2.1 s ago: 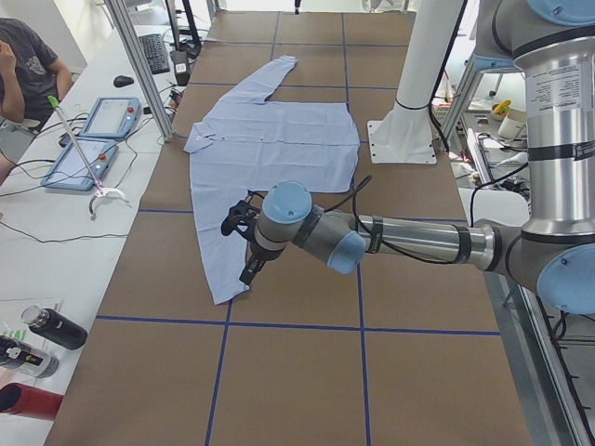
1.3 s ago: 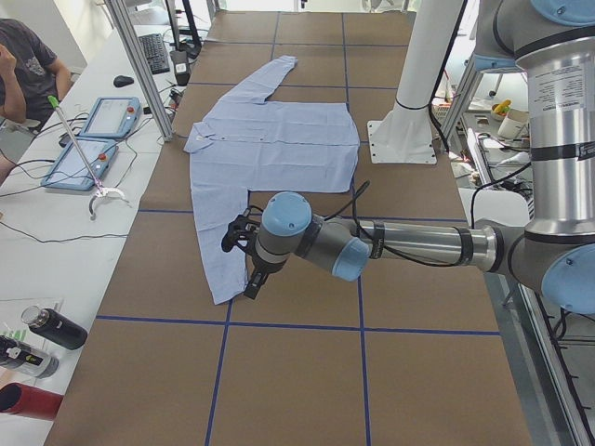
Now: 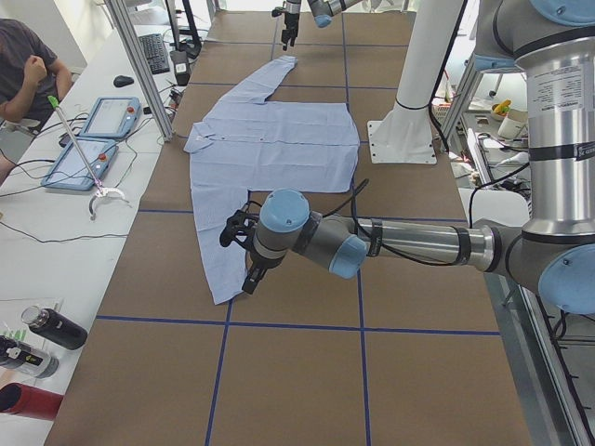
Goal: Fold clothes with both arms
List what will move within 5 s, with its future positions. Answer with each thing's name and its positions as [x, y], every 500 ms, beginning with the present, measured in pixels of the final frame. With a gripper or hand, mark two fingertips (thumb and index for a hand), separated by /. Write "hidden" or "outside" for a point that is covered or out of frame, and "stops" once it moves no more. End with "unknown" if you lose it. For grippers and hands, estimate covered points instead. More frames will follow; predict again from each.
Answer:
human hand on the left: [39, 59]/[35, 58] [52, 96]/[55, 99] [53, 100]/[57, 104] stops
robot's left gripper: [250, 286]/[267, 258] [250, 283]/[266, 254] [250, 282]/[265, 253] [250, 282]/[264, 252] [250, 281]/[264, 252] [249, 281]/[263, 251] [248, 279]/[262, 249] [247, 277]/[261, 248] [247, 276]/[261, 247] [247, 275]/[261, 246] [245, 270]/[260, 241]
robot's right gripper: [285, 51]/[292, 47] [287, 59]/[294, 55] [290, 62]/[297, 58] [293, 62]/[296, 61] [289, 60]/[290, 60] [259, 77]/[260, 76] [239, 99]/[239, 99] [234, 117]/[235, 116] [236, 125]/[236, 125] [236, 129]/[237, 128] [234, 131]/[239, 127]

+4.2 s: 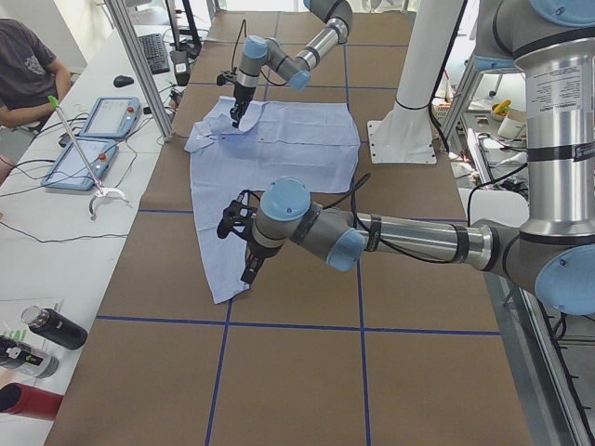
human hand on the left: [53, 100]/[57, 104] [53, 100]/[57, 104] [53, 100]/[57, 104] [53, 100]/[57, 104] [47, 89]/[50, 89] [41, 76]/[43, 73] [39, 75]/[40, 72] [37, 74]/[37, 71] [36, 73]/[34, 71] [39, 78]/[42, 78] [44, 85]/[50, 87]
robot's left gripper: [248, 276]/[261, 246] [248, 274]/[261, 245] [240, 265]/[254, 236] [216, 269]/[227, 242] [207, 285]/[215, 262] [218, 296]/[221, 276] [231, 298]/[232, 279] [238, 295]/[239, 278] [240, 293]/[241, 282] [240, 284]/[240, 283] [220, 237]/[220, 237]
robot's right gripper: [235, 127]/[236, 126] [236, 130]/[237, 129] [233, 129]/[242, 123] [247, 102]/[259, 96] [261, 73]/[272, 69] [262, 71]/[272, 66] [261, 70]/[272, 65] [261, 70]/[272, 65] [261, 70]/[272, 65] [261, 70]/[272, 65] [259, 65]/[270, 60]

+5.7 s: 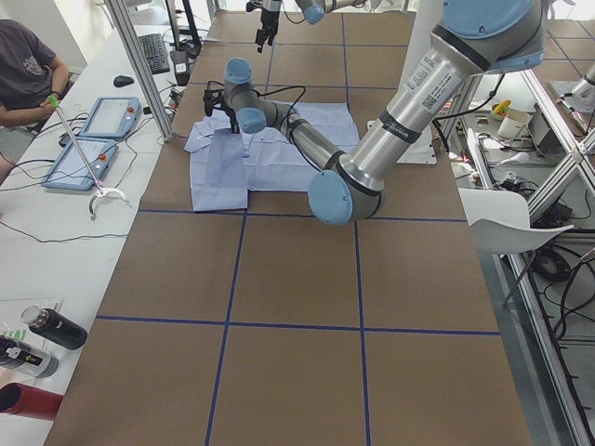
robot's left gripper: [235, 130]/[235, 129] [260, 106]/[260, 105] [267, 104]/[267, 103] [271, 101]/[271, 101] [276, 98]/[274, 86] [280, 97]/[277, 79] [287, 112]/[286, 93] [290, 125]/[292, 104] stops
robot's right gripper: [260, 53]/[270, 46] [263, 49]/[272, 43] [263, 49]/[273, 42] [264, 49]/[273, 42] [265, 49]/[275, 42] [274, 59]/[283, 52] [298, 78]/[309, 73] [327, 93]/[338, 88] [339, 100]/[350, 95] [343, 105]/[353, 100] [345, 106]/[351, 102]

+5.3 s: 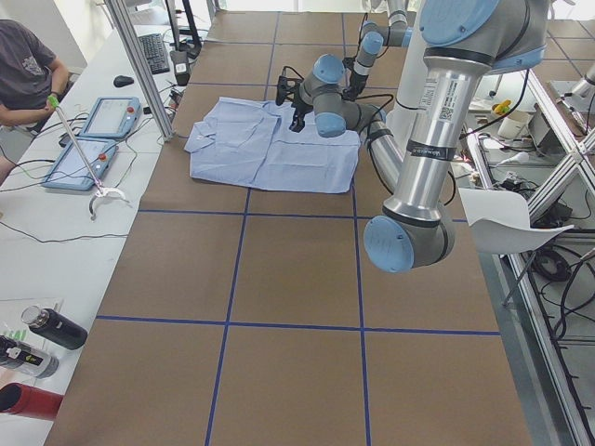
robot's left gripper: [291, 128]/[293, 108] [291, 129]/[293, 109] [291, 129]/[293, 109] [290, 129]/[293, 109] [290, 129]/[292, 108] [291, 132]/[293, 112] [303, 161]/[302, 139] [325, 175]/[320, 155] [338, 179]/[330, 159] [339, 184]/[332, 166] [339, 191]/[332, 176]

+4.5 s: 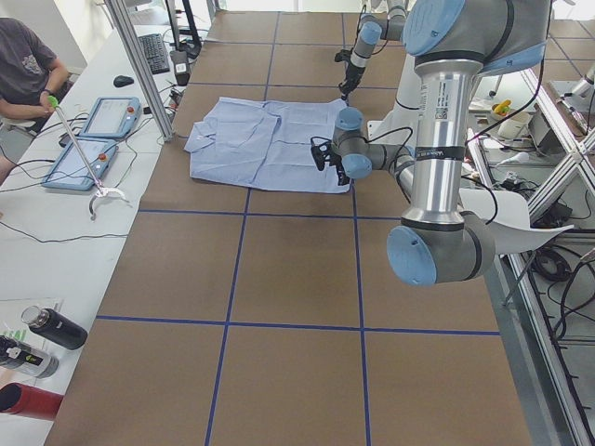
robot's left gripper: [339, 184]/[332, 166] [339, 191]/[332, 176] [345, 191]/[338, 178] [347, 191]/[342, 180] [347, 193]/[342, 183] [346, 190]/[344, 187] [349, 180]/[349, 180] [363, 164]/[363, 164] [367, 158]/[367, 158] [358, 155]/[358, 155] [318, 155]/[318, 155]
robot's right gripper: [343, 100]/[343, 100] [342, 99]/[342, 99] [342, 99]/[342, 99] [342, 98]/[342, 98] [342, 98]/[342, 98] [342, 98]/[342, 98] [342, 98]/[342, 98] [345, 94]/[345, 94] [352, 88]/[352, 88] [351, 85]/[351, 85] [318, 85]/[318, 85]

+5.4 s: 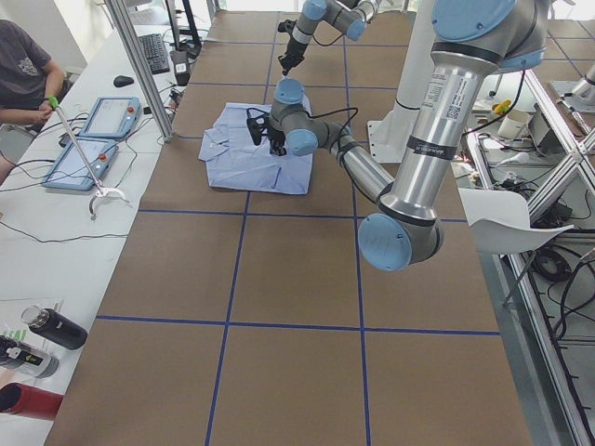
light blue long-sleeved shirt: [260, 145] [254, 143] [249, 143] stops
robot's left gripper: [273, 152]/[272, 152] [235, 157]/[235, 157] [216, 166]/[216, 165] [206, 175]/[206, 174] [206, 178]/[205, 175] [200, 177]/[198, 167] [200, 175]/[198, 165] [199, 179]/[197, 168] stops
robot's right gripper: [285, 75]/[285, 75] [255, 68]/[255, 68] [234, 78]/[234, 78] [228, 89]/[228, 89] [227, 93]/[232, 93] [238, 95]/[247, 95] [272, 97]/[280, 97] [277, 98]/[285, 98] [281, 99]/[286, 98] [286, 99]/[286, 99] [279, 95]/[283, 95]

